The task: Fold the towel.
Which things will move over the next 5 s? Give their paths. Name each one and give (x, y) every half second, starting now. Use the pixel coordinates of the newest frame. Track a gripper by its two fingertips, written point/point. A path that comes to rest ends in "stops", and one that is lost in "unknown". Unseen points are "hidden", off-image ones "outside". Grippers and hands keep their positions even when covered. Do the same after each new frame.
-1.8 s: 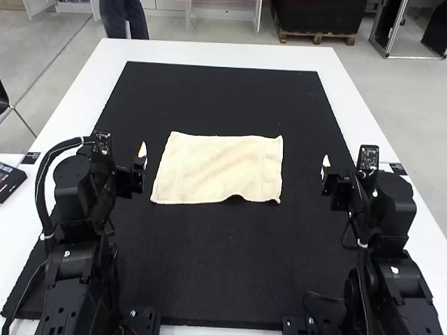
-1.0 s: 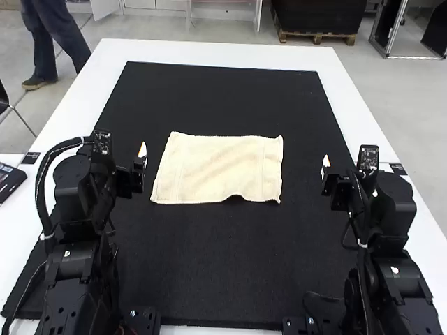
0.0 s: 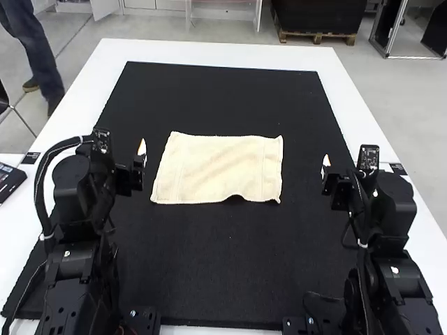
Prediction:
robot's left gripper: (106, 138)/(142, 142) (77, 96)/(122, 98) (65, 26)/(111, 27) (96, 71)/(129, 67) (135, 111)/(163, 110) (140, 143)/(166, 142) (146, 135)/(171, 134) (148, 137)/(172, 137) (150, 138)/(174, 138) (154, 143)/(171, 143) (166, 142)/(166, 142)
robot's right gripper: (329, 156)/(365, 155) (351, 118)/(395, 116) (368, 56)/(416, 54) (346, 65)/(381, 63) (320, 111)/(347, 115) (302, 125)/(326, 126) (291, 135)/(314, 135) (279, 139)/(300, 139) (273, 144)/(293, 143) (270, 146)/(288, 145) (277, 147)/(277, 147)

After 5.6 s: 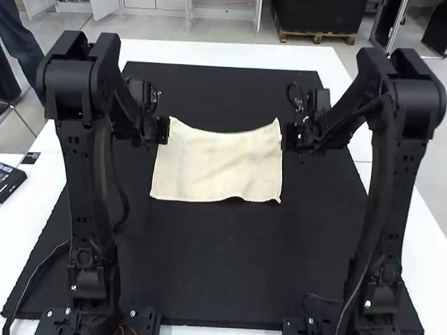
cream towel: (219, 163) (219, 162) (219, 164) (219, 170) (219, 177) (218, 182) (217, 183) (217, 183) (218, 180) (219, 176) (215, 173)
robot's left gripper: (164, 130)/(164, 130) (160, 128)/(160, 128) (156, 129)/(156, 129) (153, 142)/(153, 142) (147, 162)/(147, 162) (131, 168)/(159, 173) (109, 159)/(138, 159) (106, 152)/(136, 150) (105, 147)/(136, 146) stops
robot's right gripper: (281, 134)/(281, 134) (283, 132)/(283, 132) (285, 134)/(285, 134) (287, 145)/(287, 145) (289, 164)/(289, 164) (280, 169)/(300, 168) (278, 169)/(299, 168) (272, 172)/(293, 170) (267, 179)/(287, 176) (273, 177)/(273, 177) (269, 145)/(269, 145)

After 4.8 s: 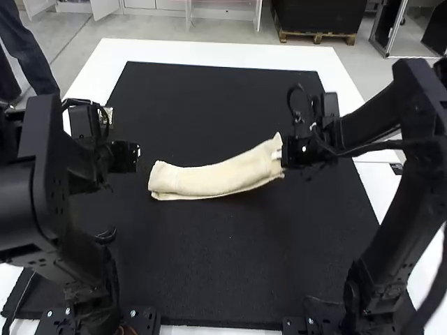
cream towel: (219, 173) (209, 173) (199, 174) (191, 175) (186, 176) (184, 177) (184, 179) stops
robot's left gripper: (106, 148)/(136, 147) (106, 148)/(136, 147) (105, 147)/(136, 146) (105, 146)/(136, 145) (106, 150)/(136, 148) (106, 149)/(136, 147) (105, 148)/(136, 146) (105, 146)/(136, 145) (105, 144)/(135, 143) (105, 145)/(135, 143) (109, 95)/(142, 94)
robot's right gripper: (274, 153)/(274, 153) (250, 142)/(250, 142) (218, 143)/(218, 143) (191, 149)/(191, 149) (178, 155)/(178, 155) (168, 156)/(177, 152) (169, 147)/(169, 147) (171, 157)/(171, 157) (175, 177)/(175, 177) (181, 134)/(181, 134) (217, 23)/(217, 23)

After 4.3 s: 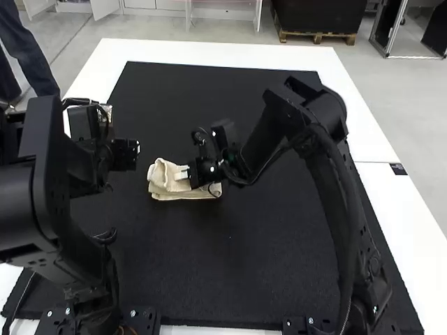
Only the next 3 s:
robot's left gripper: (105, 144)/(135, 142) (100, 109)/(132, 107) (122, 75)/(155, 74) (117, 44)/(154, 44) (95, 34)/(137, 35) (90, 50)/(136, 60) (99, 126)/(138, 127)
robot's right gripper: (176, 172)/(176, 172) (202, 56)/(202, 56) outside outside outside (381, 32)/(419, 29) (354, 125)/(391, 135)

